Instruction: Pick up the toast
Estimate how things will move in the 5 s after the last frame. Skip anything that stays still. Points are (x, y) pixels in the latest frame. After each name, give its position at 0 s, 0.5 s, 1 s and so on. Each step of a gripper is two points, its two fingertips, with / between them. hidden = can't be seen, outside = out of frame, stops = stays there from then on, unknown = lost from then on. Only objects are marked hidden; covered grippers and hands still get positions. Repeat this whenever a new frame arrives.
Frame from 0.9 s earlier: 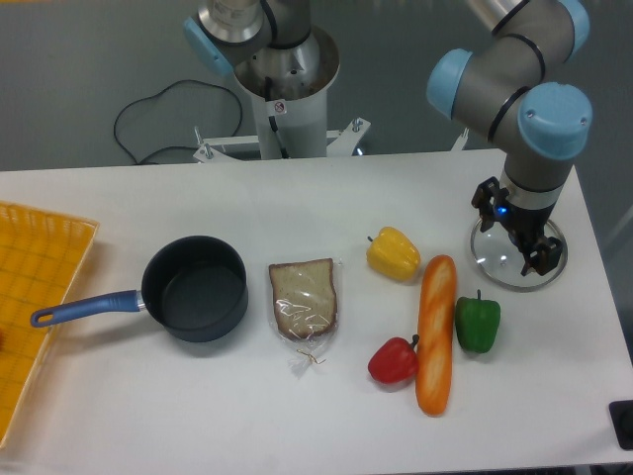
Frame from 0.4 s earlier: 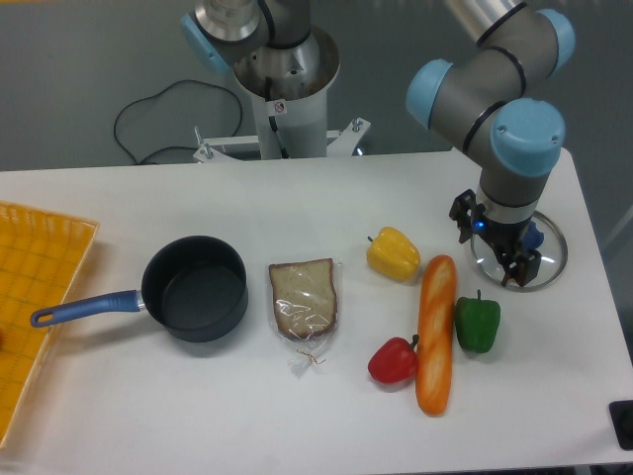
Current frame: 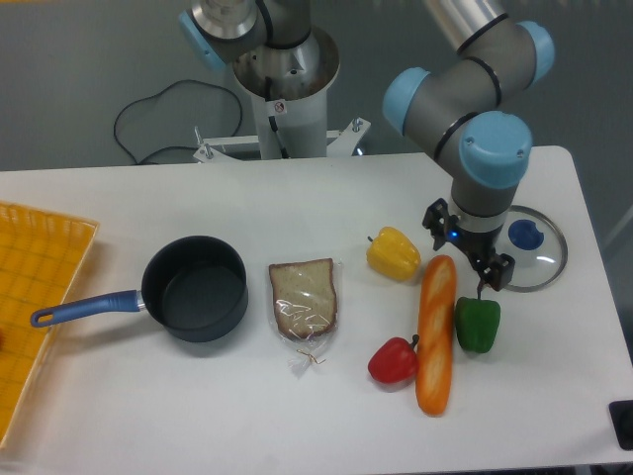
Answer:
gripper: (481, 284)/(439, 248) (458, 269)/(415, 238) (416, 289)/(364, 268) (376, 302)/(324, 286) (362, 343)/(308, 328) (352, 359)/(302, 345) (336, 369)/(290, 357) (332, 371)/(288, 358) (331, 371)/(288, 359) (328, 372)/(289, 361) (323, 372)/(294, 363)

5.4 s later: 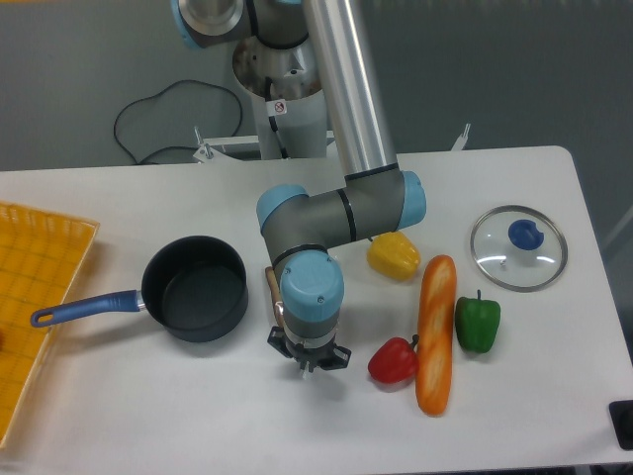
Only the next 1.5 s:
gripper: (315, 370)/(302, 366) (308, 368)/(308, 368) (313, 362)/(313, 362) (334, 340)/(334, 340)

